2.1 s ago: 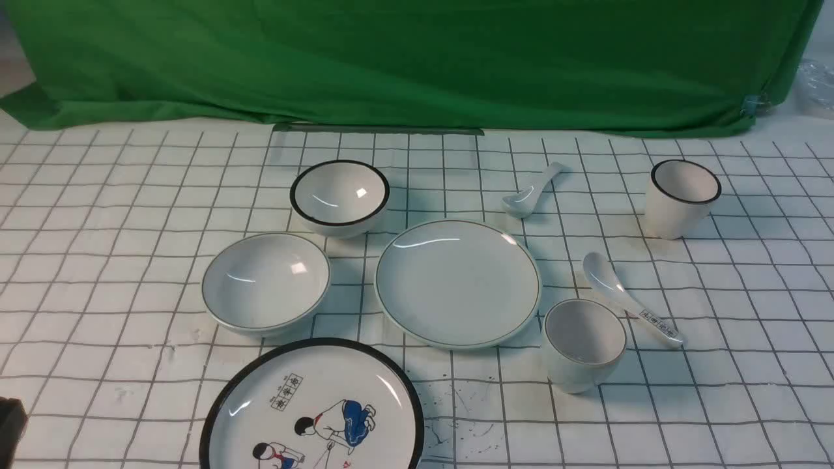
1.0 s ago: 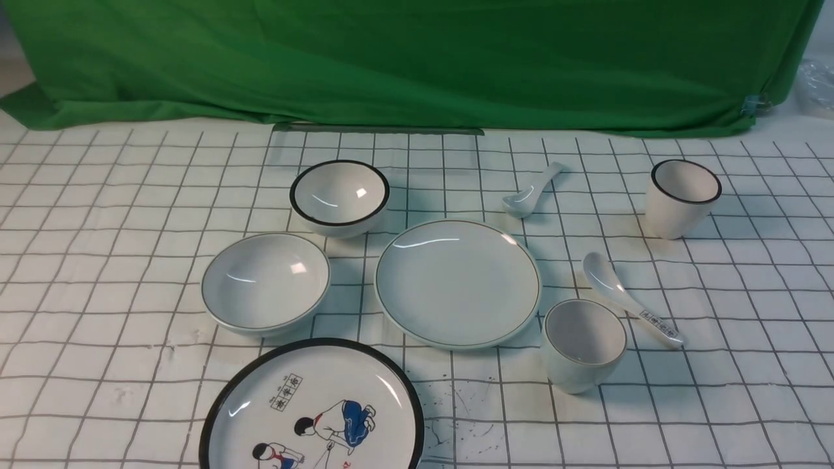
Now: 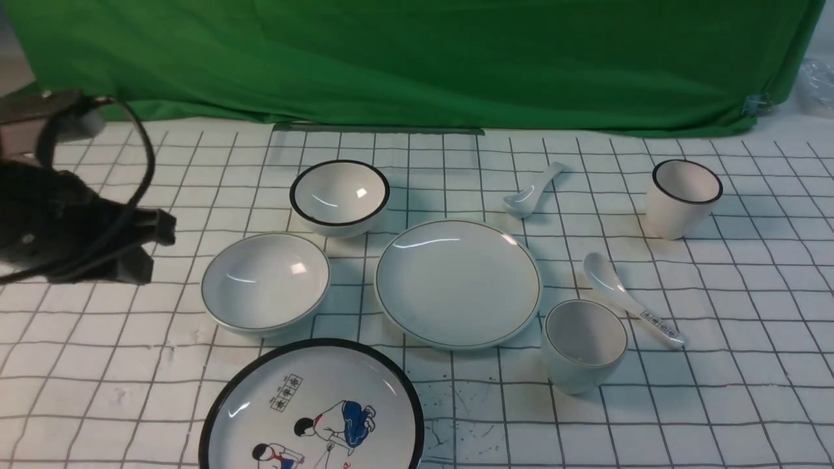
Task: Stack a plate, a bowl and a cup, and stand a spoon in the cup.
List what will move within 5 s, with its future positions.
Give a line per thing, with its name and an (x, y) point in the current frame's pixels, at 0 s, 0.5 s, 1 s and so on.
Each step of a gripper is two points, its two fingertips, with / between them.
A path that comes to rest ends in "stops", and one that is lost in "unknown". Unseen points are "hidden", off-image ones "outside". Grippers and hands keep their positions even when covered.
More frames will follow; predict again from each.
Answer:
pale bowl with thin rim: (266, 284) (266, 284) (261, 284) (336, 211) (383, 227) (427, 249) (465, 268) stops
pale cup with thin rim: (584, 345) (584, 345) (584, 345) (584, 345) (584, 345) (584, 345) (585, 343) (590, 328) (509, 202) (479, 254) (473, 251)
robot's left gripper: (141, 268)/(141, 268) (198, 247)/(219, 248) (209, 285)/(241, 285) (272, 212)/(277, 211) (434, 237)/(438, 237) (421, 257)/(434, 258) (358, 216)/(392, 223) (262, 124)/(262, 124) (160, 275)/(160, 275) (120, 295)/(120, 295) (130, 261)/(130, 261)
robot's right gripper: outside (789, 409)/(792, 408) (767, 376)/(771, 374) (763, 368)/(767, 366) (750, 370)/(756, 367) (709, 329)/(740, 320) (601, 301)/(657, 285) (605, 333)/(613, 330) (522, 198)/(530, 196) (490, 246)/(505, 242) (499, 124)/(531, 115)

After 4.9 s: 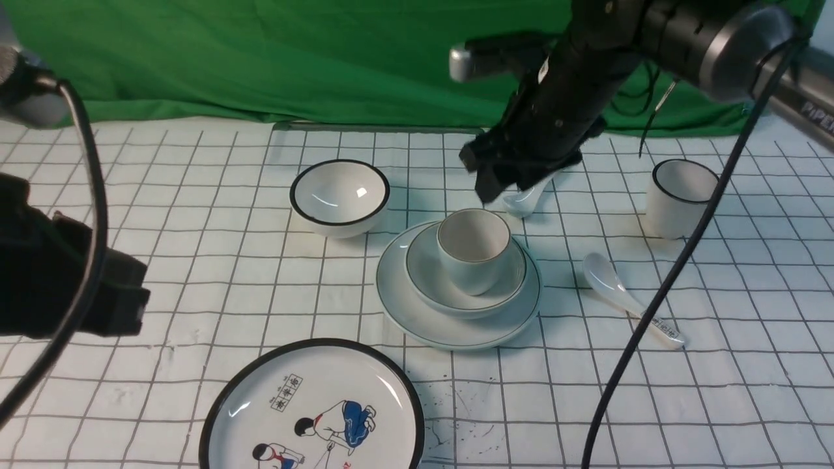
plain white ceramic spoon: (533, 191) (533, 191) (534, 192) (541, 197) (555, 154) (559, 81) (477, 169) (463, 206) (463, 212) stops
robot's left gripper: (129, 265)/(129, 265) (131, 258)/(131, 258) (117, 251)/(117, 251) (120, 237)/(120, 237) (120, 233)/(120, 233) (127, 223)/(128, 223) (130, 217)/(131, 217) (133, 220)/(133, 220) (133, 220)/(133, 220) (149, 189)/(149, 189) (21, 201)/(21, 201)
robot's right gripper: (491, 152)/(524, 142) (537, 108)/(565, 113) (527, 167)/(563, 171) (528, 180)/(551, 181) (540, 151)/(546, 150) (540, 51)/(549, 49) (459, 155)/(466, 151) (444, 196)/(475, 176) (641, 106)/(646, 103) outside outside

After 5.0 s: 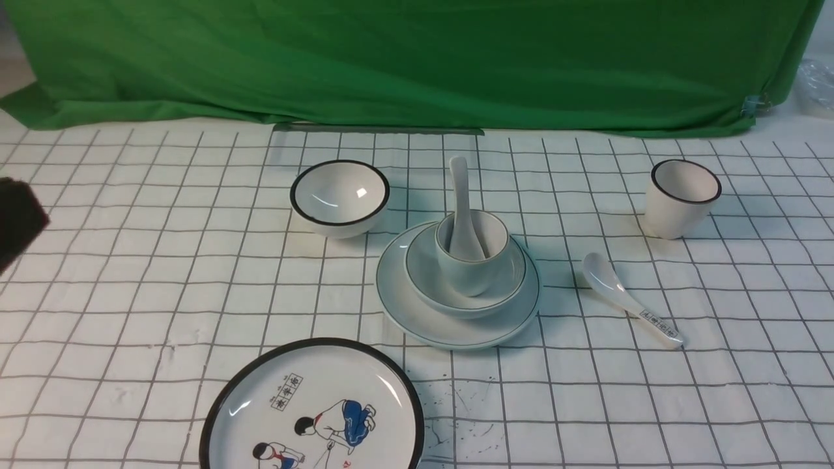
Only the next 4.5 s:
robot's left gripper: (21, 201)/(21, 201) (10, 256)/(10, 256) outside (2, 413)/(2, 413) stops

